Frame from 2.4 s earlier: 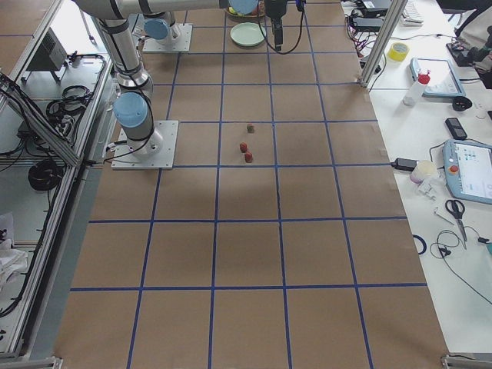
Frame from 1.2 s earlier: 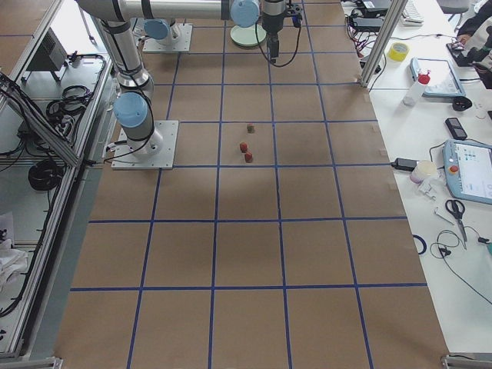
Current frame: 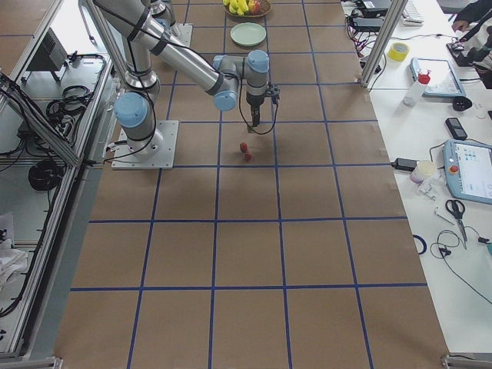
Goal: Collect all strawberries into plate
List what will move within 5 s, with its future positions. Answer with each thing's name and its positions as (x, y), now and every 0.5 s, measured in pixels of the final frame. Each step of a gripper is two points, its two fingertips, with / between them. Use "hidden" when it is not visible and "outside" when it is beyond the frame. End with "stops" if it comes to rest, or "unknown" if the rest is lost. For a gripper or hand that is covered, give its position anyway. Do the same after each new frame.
dark strawberry with green top: (251, 128) (251, 128) (251, 127) (252, 108) (254, 89) (256, 71) hidden hidden (254, 67) (254, 67) hidden
robot's right gripper: (252, 112)/(254, 127) (248, 117)/(249, 131) (250, 124)/(250, 130) (255, 122)/(255, 128) (262, 97)/(261, 103) (258, 69)/(256, 74) (258, 58)/(255, 62) (255, 62)/(252, 67) (260, 55)/(254, 66) (263, 65)/(260, 77) (256, 91)/(257, 103)

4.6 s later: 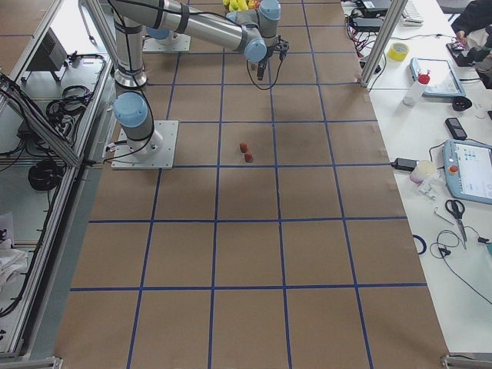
red strawberry: (248, 157) (248, 157) (248, 157) (248, 157) (248, 157) (248, 157) (249, 157) (250, 157) (252, 157) (254, 143) (256, 122)
robot's right gripper: (263, 68)/(260, 80) (256, 94)/(256, 106) (252, 118)/(256, 132) (248, 142)/(256, 156) (249, 144)/(264, 155) (244, 148)/(260, 157) (242, 152)/(257, 160) (244, 158)/(252, 162) (246, 158)/(252, 161) (257, 152)/(263, 156) (260, 128)/(264, 133)

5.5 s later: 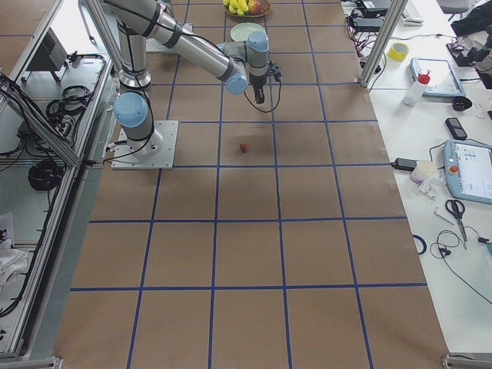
red strawberry: (259, 101) (260, 86) (261, 77) (261, 77) (261, 77) hidden hidden hidden hidden hidden (261, 77)
robot's right gripper: (257, 98)/(258, 103) (261, 80)/(261, 85) (260, 77)/(260, 82) (261, 72)/(260, 84) (266, 69)/(266, 83) (268, 83)/(269, 98) (264, 100)/(266, 115) (260, 119)/(263, 134) (254, 131)/(257, 147) (244, 135)/(247, 151) (243, 138)/(245, 154)

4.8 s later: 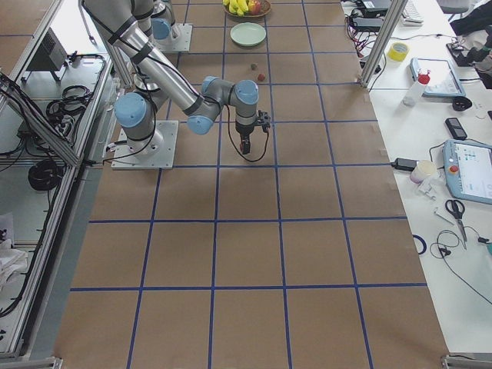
red strawberry: (244, 147) (244, 147) (244, 147) (245, 145) (246, 140) (246, 116) (246, 91) (246, 69) stops
robot's right gripper: (243, 138)/(245, 154) (242, 139)/(244, 156) (243, 141)/(245, 156) (246, 146)/(247, 153) (248, 138)/(249, 144) (252, 102)/(252, 108) (248, 77)/(247, 82) (248, 68)/(246, 73) (246, 69)/(244, 74) (249, 61)/(244, 73) (253, 46)/(248, 60)

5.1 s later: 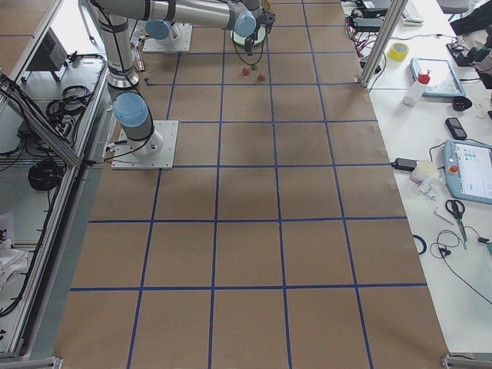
robot's left gripper: outside outside/(251, 7) (241, 19)/(252, 28) (247, 37)/(258, 44) (248, 48)/(261, 55) (250, 56)/(263, 62) (250, 60)/(263, 66) (250, 63)/(262, 68) (256, 62)/(260, 64) (255, 44)/(258, 47) (253, 27)/(255, 31)
robot's right gripper: (255, 42)/(250, 56) (255, 18)/(251, 32) (253, 16)/(250, 29) (256, 23)/(255, 36) (262, 38)/(261, 52) (262, 43)/(258, 57) (263, 41)/(260, 55) (267, 37)/(267, 52) (262, 37)/(262, 52) stops

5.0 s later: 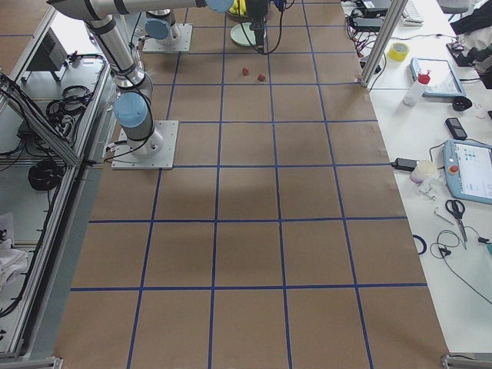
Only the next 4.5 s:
robot's left gripper: (253, 27)/(255, 31) (250, 24)/(251, 28) (248, 25)/(251, 32) (249, 21)/(254, 33) (249, 32)/(256, 44) (250, 46)/(258, 56) (246, 55)/(255, 64) (243, 61)/(253, 70) (240, 65)/(250, 73) (241, 70)/(245, 74)

